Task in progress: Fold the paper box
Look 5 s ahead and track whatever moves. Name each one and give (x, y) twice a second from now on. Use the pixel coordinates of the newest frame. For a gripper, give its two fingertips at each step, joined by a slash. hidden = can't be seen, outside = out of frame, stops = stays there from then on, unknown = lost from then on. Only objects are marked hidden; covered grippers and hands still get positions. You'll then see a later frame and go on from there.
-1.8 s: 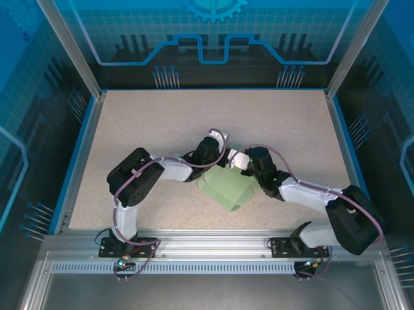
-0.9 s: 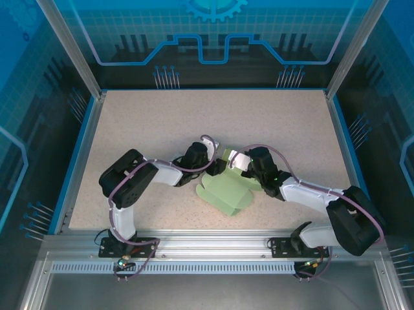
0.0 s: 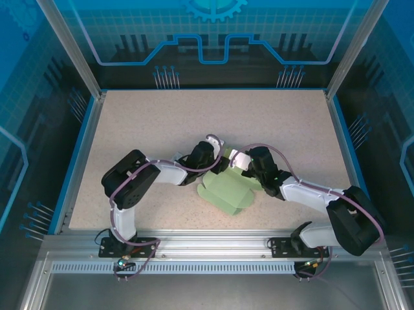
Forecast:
robot's left gripper: (217, 154)/(226, 159) (223, 152)/(228, 155) (226, 152)/(228, 153) (228, 149)/(230, 150) (228, 154)/(231, 156) (228, 154)/(231, 156) (228, 154)/(231, 156) (228, 155)/(230, 156) (221, 149)/(222, 150) (215, 149)/(216, 149) (213, 150)/(214, 151)
robot's right gripper: (245, 155)/(245, 155) (245, 155)/(245, 155) (244, 157)/(246, 153) (240, 153)/(247, 144) (239, 141)/(247, 137) (234, 146)/(240, 143) (233, 149)/(239, 146) (234, 148)/(241, 145) (246, 143)/(255, 140) (248, 154)/(258, 150) (244, 162)/(251, 160)

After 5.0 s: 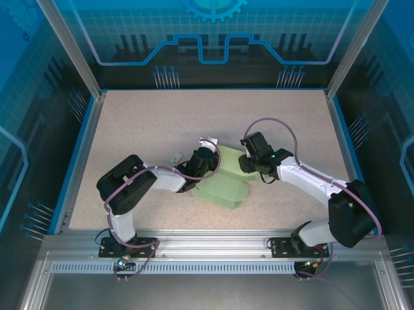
robot's right gripper: (244, 162)/(251, 160) (239, 160)/(246, 159) (246, 175)/(257, 174) (244, 180)/(254, 180) (241, 172)/(251, 173) (235, 171)/(242, 171) (234, 171)/(242, 170) (250, 167)/(260, 165) (276, 164)/(284, 166) (260, 168)/(267, 170) (249, 166)/(256, 166)

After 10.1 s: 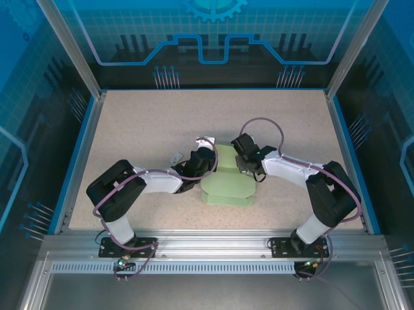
light green paper box: (228, 175) (227, 175) (226, 174) (224, 174) (224, 174) (223, 174) (222, 176) (218, 169) (221, 167) (224, 165) (221, 168)
robot's left gripper: (210, 150)/(211, 150) (208, 149)/(209, 150) (208, 149)/(209, 150) (208, 149)/(210, 149) (208, 149)/(209, 150) (208, 149)/(209, 149) (208, 150)/(209, 151) (208, 151)/(209, 152) (217, 146)/(225, 150) (217, 123)/(230, 129) (177, 135)/(192, 137)
robot's right gripper: (247, 162)/(250, 161) (241, 163)/(248, 162) (240, 161)/(250, 159) (245, 156)/(249, 156) (246, 154)/(249, 154) (242, 155)/(248, 153) (239, 150)/(251, 148) (253, 148)/(265, 148) (255, 160)/(267, 160) (247, 162)/(258, 162) (236, 162)/(245, 162)

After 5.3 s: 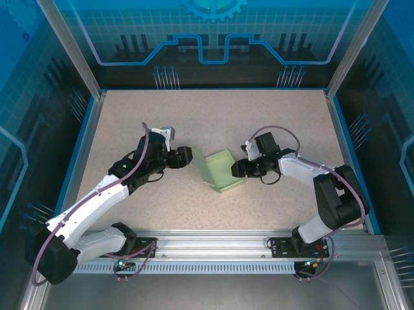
light green paper box: (219, 170) (212, 169) (220, 166) (224, 163) (224, 161) (222, 153) (219, 143) stops
robot's left gripper: (174, 152)/(189, 151) (181, 158)/(196, 157) (205, 145)/(218, 144) (224, 121)/(238, 120) (191, 122)/(207, 122) (162, 139)/(178, 135) (161, 156)/(178, 152) (169, 154)/(185, 153) (172, 157)/(188, 158) (173, 159)/(185, 160) (174, 159)/(182, 160)
robot's right gripper: (232, 173)/(241, 173) (228, 173)/(236, 174) (233, 168)/(242, 170) (244, 170)/(254, 172) (228, 193)/(240, 192) (207, 178)/(219, 177) (211, 170)/(222, 168) (218, 170)/(230, 168) (218, 172)/(229, 171) stops

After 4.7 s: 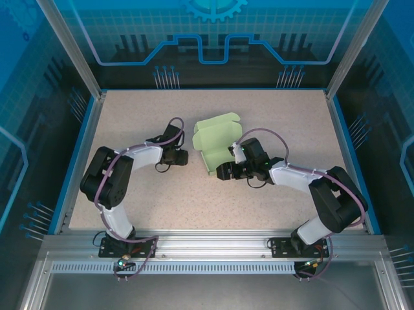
robot's left gripper: (174, 159)/(184, 160) (173, 157)/(180, 158) (204, 152)/(210, 154) (223, 154)/(228, 158) (220, 154)/(226, 160) (214, 145)/(224, 153) (177, 135)/(193, 139) (183, 141)/(198, 143) (190, 137)/(199, 139) (192, 139)/(198, 140) (193, 141)/(197, 141)
robot's right gripper: (217, 173)/(229, 171) (220, 172)/(231, 171) (245, 153)/(257, 153) (254, 159)/(267, 159) (253, 163)/(266, 162) (249, 164)/(262, 163) (240, 131)/(252, 126) (234, 129)/(242, 123) (232, 132)/(237, 128) (234, 132)/(236, 130) (236, 132)/(236, 132)

